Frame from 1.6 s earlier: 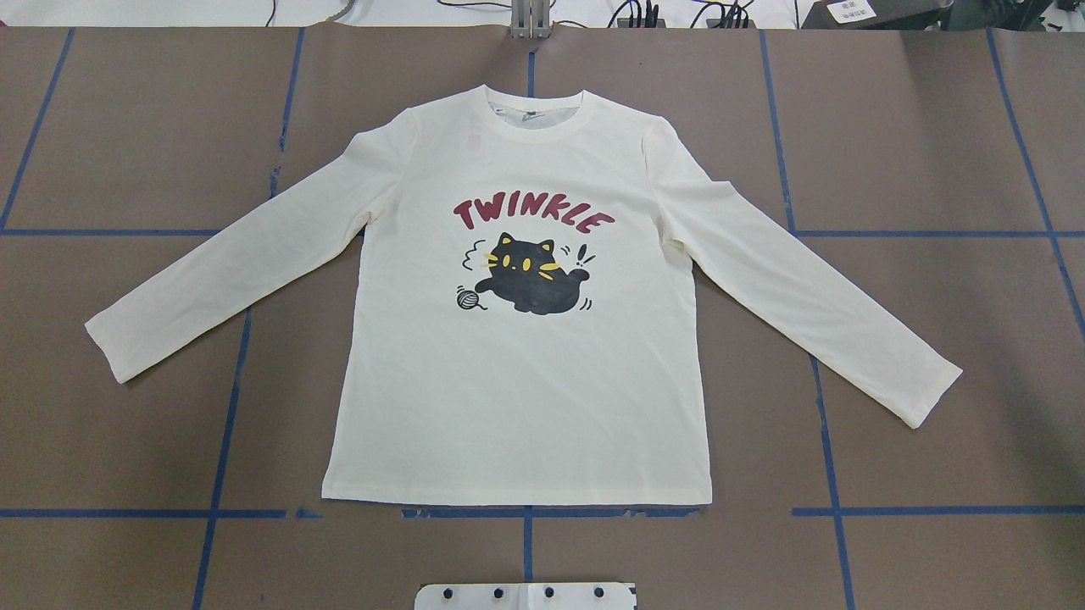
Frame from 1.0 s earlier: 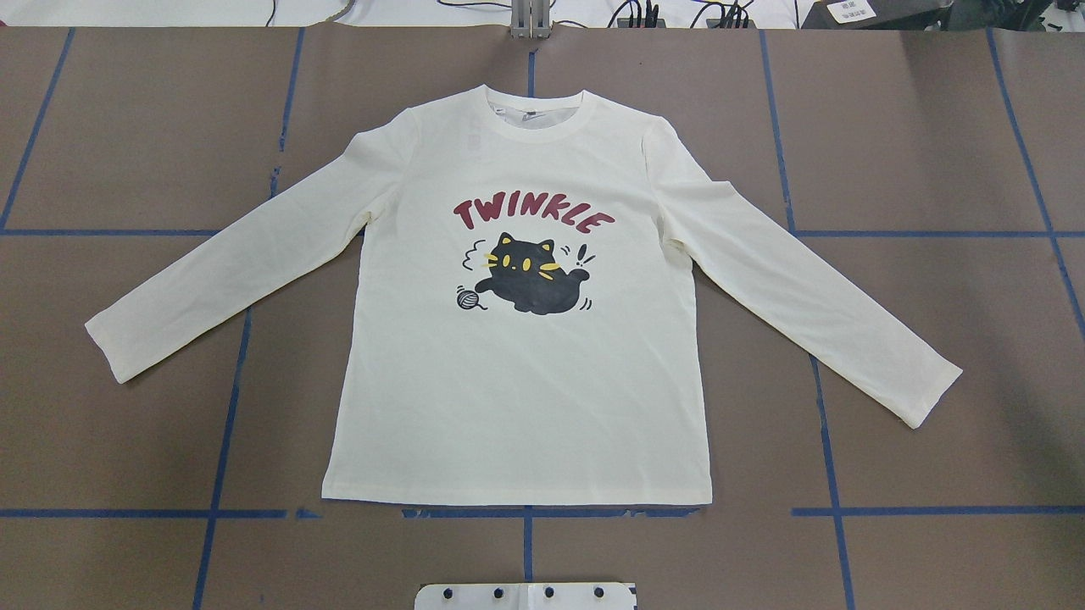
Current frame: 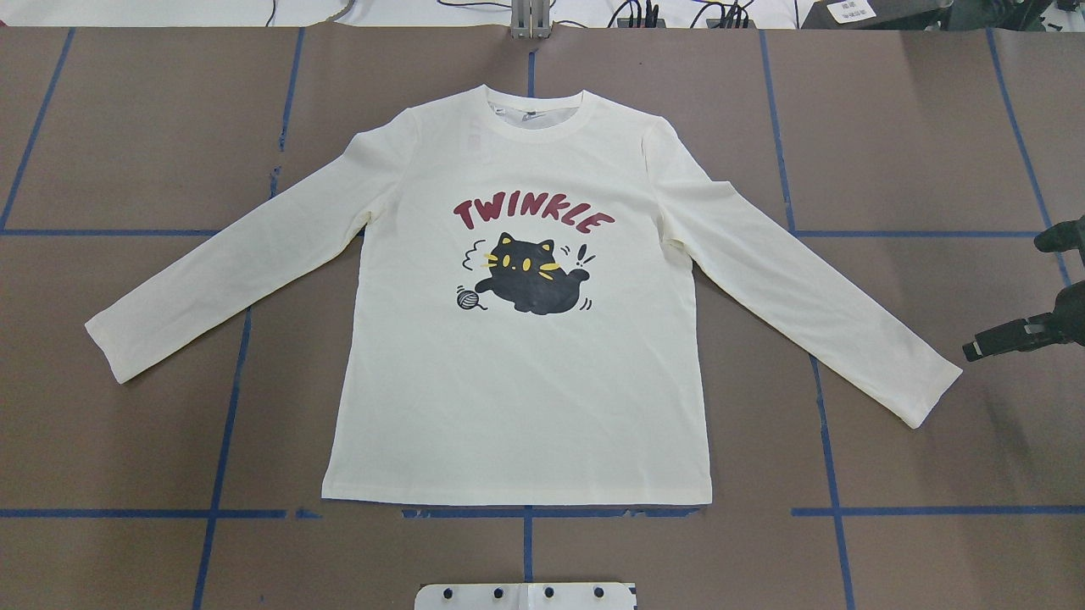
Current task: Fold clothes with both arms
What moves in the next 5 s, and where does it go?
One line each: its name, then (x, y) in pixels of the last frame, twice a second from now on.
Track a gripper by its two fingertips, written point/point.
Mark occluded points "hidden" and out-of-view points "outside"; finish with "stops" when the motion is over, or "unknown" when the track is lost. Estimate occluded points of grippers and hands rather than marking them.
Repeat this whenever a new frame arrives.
white long-sleeve cat shirt: (522, 298) (522, 298) (522, 298) (522, 298) (514, 296) (505, 296) (497, 297) (488, 298) stops
robot's left gripper: outside outside outside outside outside outside outside outside outside outside outside/(57, 264)
robot's right gripper: (969, 353)/(1023, 343) (941, 361)/(992, 358) (940, 370)/(984, 369) (946, 376)/(955, 376) (896, 355)/(897, 355) (668, 254)/(669, 254) (483, 220)/(484, 220) (422, 222)/(423, 222) (390, 214)/(391, 214) (358, 220)/(380, 227) (355, 217)/(421, 244)

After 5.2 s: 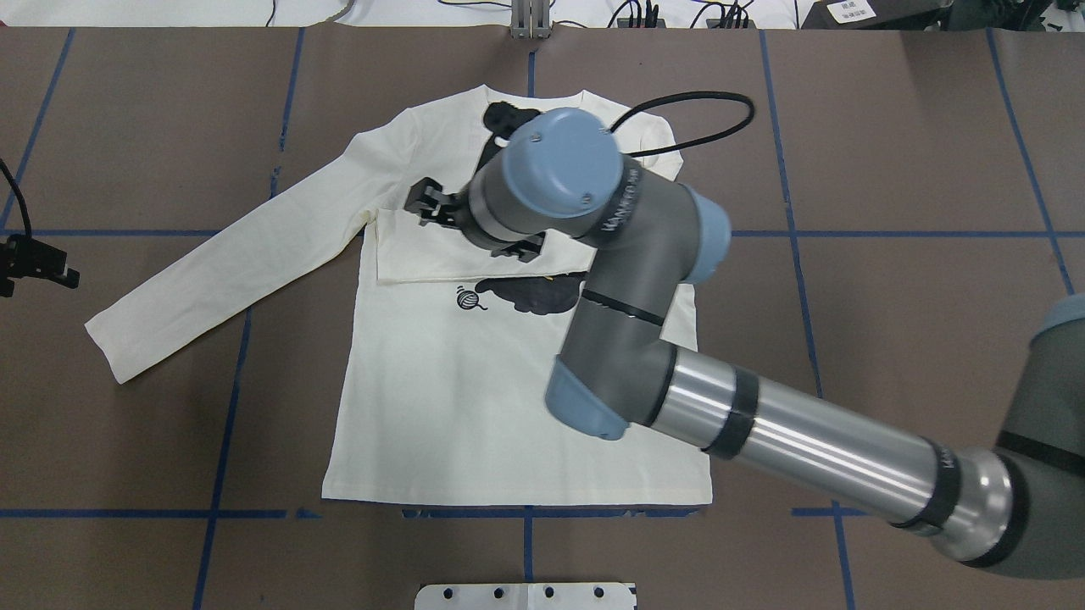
white long-sleeve cat shirt: (485, 300) (485, 300) (485, 300) (485, 300) (488, 300) (508, 299) (520, 300) stops
robot's left gripper: (13, 289)/(74, 281) (54, 313)/(106, 310) (77, 326)/(119, 325) (96, 327)/(116, 327) (143, 315)/(144, 315) (274, 231)/(276, 231) (507, 174)/(509, 173) (662, 231)/(665, 230) (638, 250)/(674, 234) (427, 212)/(484, 193) (376, 209)/(431, 192)
robot's right gripper: (423, 218)/(487, 247) (565, 216)/(628, 244) (579, 219)/(641, 246) (579, 220)/(641, 247) (590, 222)/(652, 249) (695, 209)/(755, 228) (810, 204)/(869, 215) (842, 213)/(900, 221) (817, 221)/(876, 230) (689, 318)/(750, 335) (645, 445)/(702, 464)

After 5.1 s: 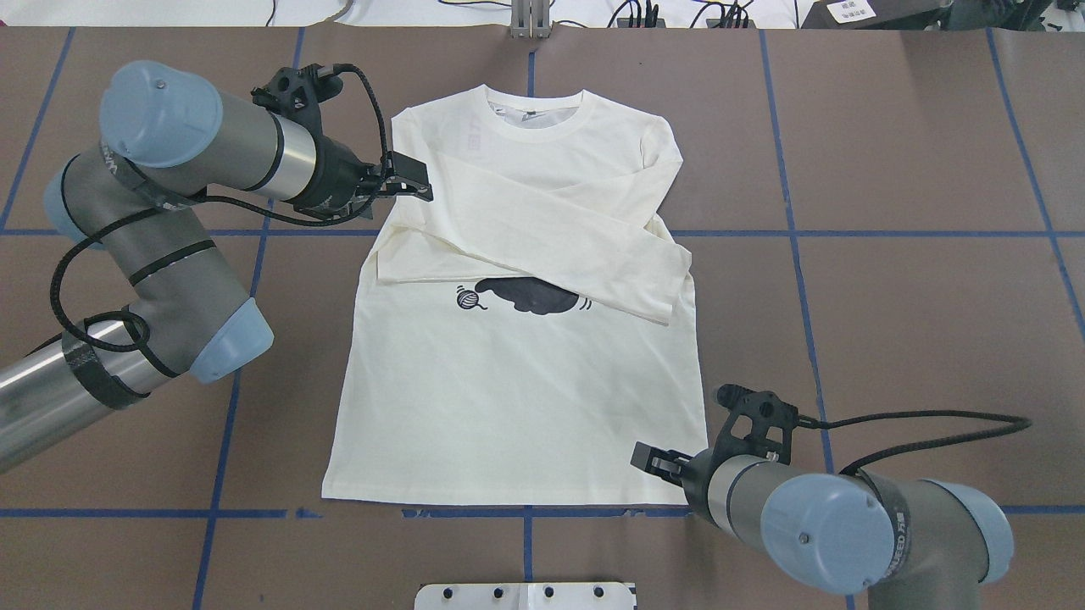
white long-sleeve cat shirt: (526, 305) (526, 305) (526, 305) (526, 305) (526, 305) (526, 305) (526, 305) (526, 305) (526, 305) (527, 305) (538, 337)
robot's left gripper: (375, 211)/(430, 194) (370, 214)/(426, 196) (371, 216)/(427, 198) (373, 218)/(429, 197) (357, 312)/(409, 288) (332, 441)/(387, 418) (321, 494)/(377, 469) (317, 502)/(371, 478) (320, 500)/(357, 484) (344, 493)/(345, 492) (350, 535)/(351, 535)
robot's right gripper: (646, 453)/(701, 471) (663, 493)/(709, 511) (683, 499)/(723, 516) (704, 506)/(710, 508) (708, 509)/(708, 509) (704, 510)/(704, 510) (704, 510)/(704, 510) (706, 509)/(706, 509) (706, 509)/(706, 509) (706, 509)/(706, 509) (738, 536)/(738, 536)

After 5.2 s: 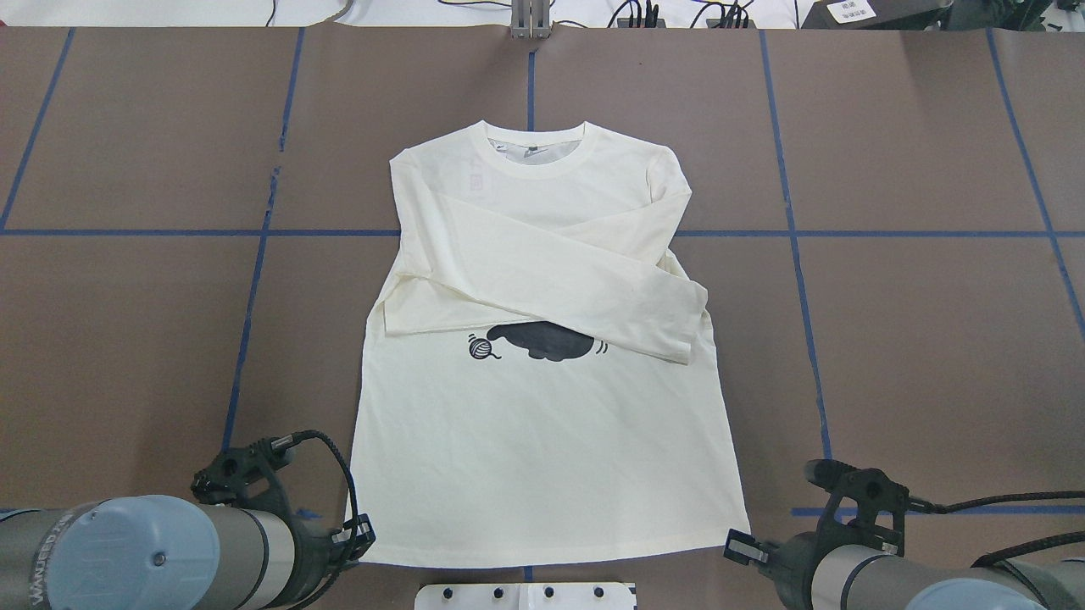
white long-sleeve cat shirt: (544, 356) (540, 329) (539, 285) (536, 253) (537, 244) (536, 239) stops
robot's left gripper: (352, 554)/(353, 553) (372, 472)/(374, 472) (380, 345)/(381, 344) (359, 243)/(360, 243) (363, 200)/(365, 199) (369, 176)/(370, 176) (373, 169)/(374, 169) (371, 169)/(372, 169) (358, 164)/(383, 154) stops
robot's right gripper: (745, 543)/(745, 543) (703, 444)/(703, 444) (689, 286)/(689, 286) (708, 203)/(708, 203) (704, 171)/(704, 171) (704, 164)/(704, 164) (702, 165)/(702, 165) (695, 163)/(695, 163) (673, 156)/(693, 160) (673, 240)/(714, 255) (681, 275)/(722, 296)

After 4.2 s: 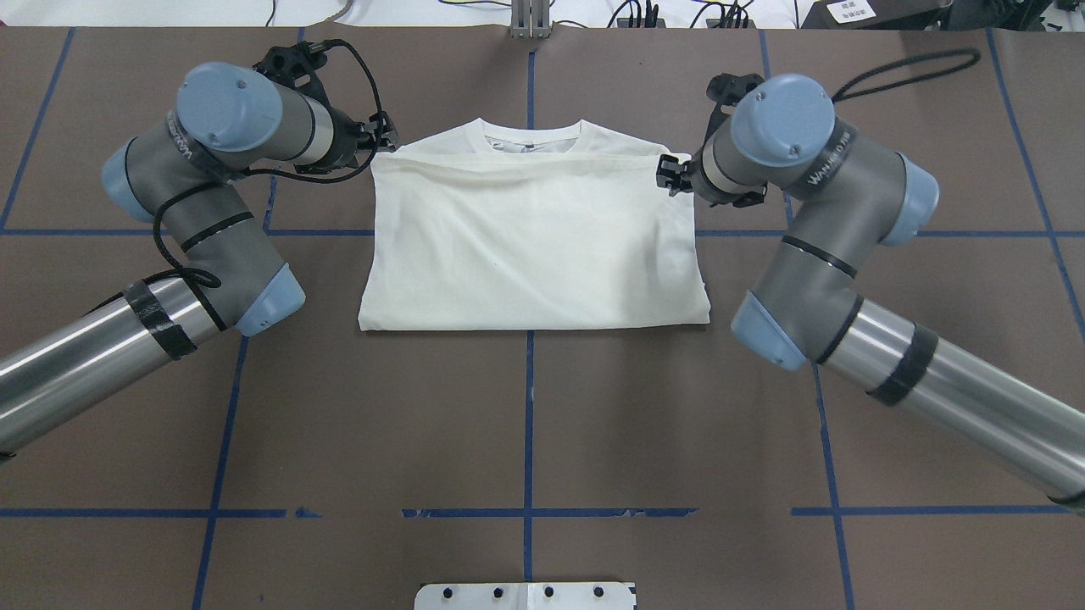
white long-sleeve cat shirt: (534, 232) (534, 232) (534, 232) (534, 232) (561, 272) (588, 312) (636, 404) stops
robot's left gripper: (357, 161)/(391, 146) (352, 164)/(385, 150) (352, 164)/(384, 149) (348, 158)/(381, 143) (350, 157)/(383, 142) (356, 152)/(389, 137) (372, 168)/(406, 151) (382, 266)/(425, 236) (415, 365)/(458, 331) (418, 387)/(457, 357) (420, 387)/(453, 363)
robot's right gripper: (675, 191)/(706, 199) (676, 266)/(717, 285) (679, 280)/(716, 300) (681, 295)/(714, 313) (693, 311)/(694, 312) (704, 433)/(706, 434) outside (687, 577)/(741, 587) (656, 392)/(720, 419) (659, 333)/(720, 359) (659, 329)/(720, 355)

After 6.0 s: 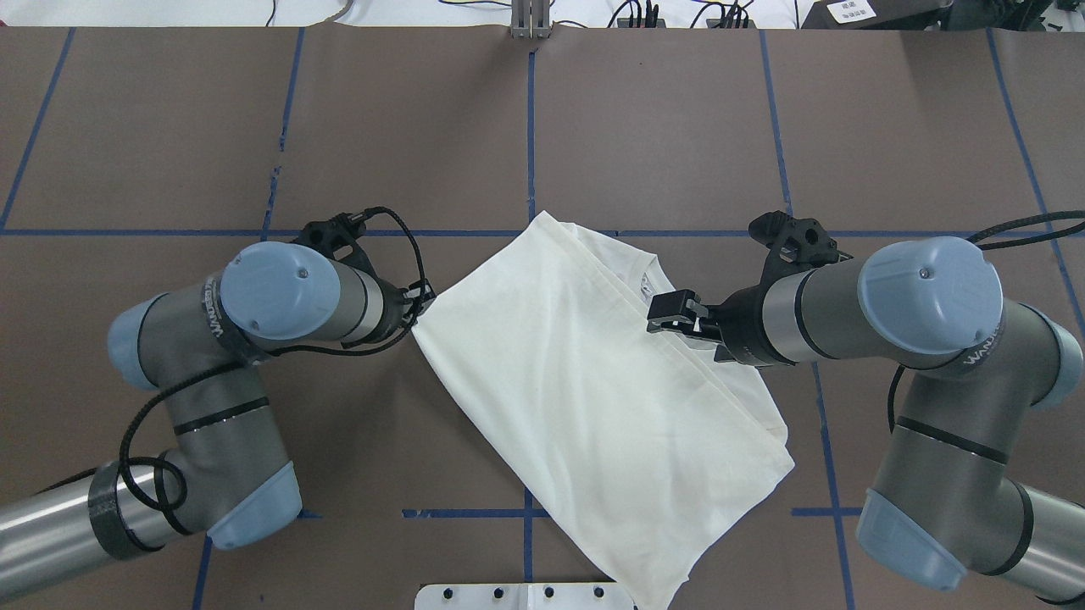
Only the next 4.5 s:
white long-sleeve cat shirt: (605, 391) (539, 332) (518, 302) (509, 288) stops
robot's left gripper: (410, 315)/(411, 314) (401, 177)/(402, 176) (418, 117)/(420, 116) (391, 144)/(422, 127) (385, 153)/(417, 135) (383, 159)/(415, 140) (380, 161)/(412, 143) (376, 164)/(409, 146) (374, 166)/(406, 148) (392, 207)/(423, 187)
robot's right gripper: (652, 325)/(714, 352) (650, 318)/(711, 345) (630, 318)/(691, 346) (591, 358)/(647, 388) (577, 391)/(628, 419) (584, 401)/(624, 422) (585, 400)/(623, 420) (586, 398)/(620, 417) (600, 407)/(601, 408) (594, 401)/(594, 401)

